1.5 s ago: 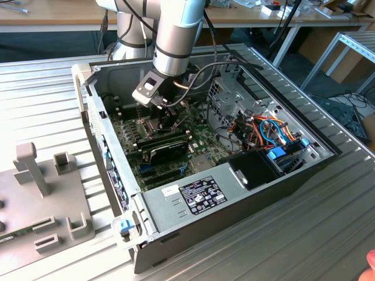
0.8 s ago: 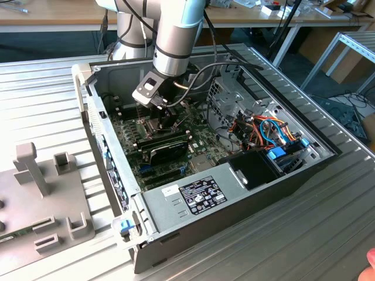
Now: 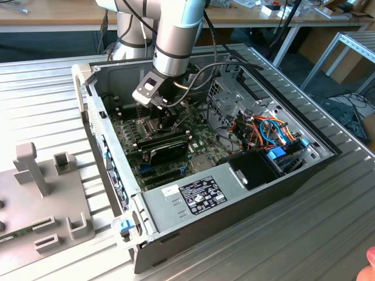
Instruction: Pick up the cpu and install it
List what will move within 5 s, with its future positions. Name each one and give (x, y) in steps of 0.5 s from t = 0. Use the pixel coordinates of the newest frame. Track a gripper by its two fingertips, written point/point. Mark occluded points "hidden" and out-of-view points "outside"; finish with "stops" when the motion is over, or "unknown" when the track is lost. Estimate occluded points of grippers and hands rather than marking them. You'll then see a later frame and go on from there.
gripper: (159, 132)/(153, 120) (159, 132)/(153, 120) (160, 132)/(153, 120) (160, 132)/(153, 120) (160, 132)/(153, 120) (161, 133)/(152, 119) (161, 133)/(152, 118) (161, 130)/(152, 116) (162, 125)/(153, 111) stops

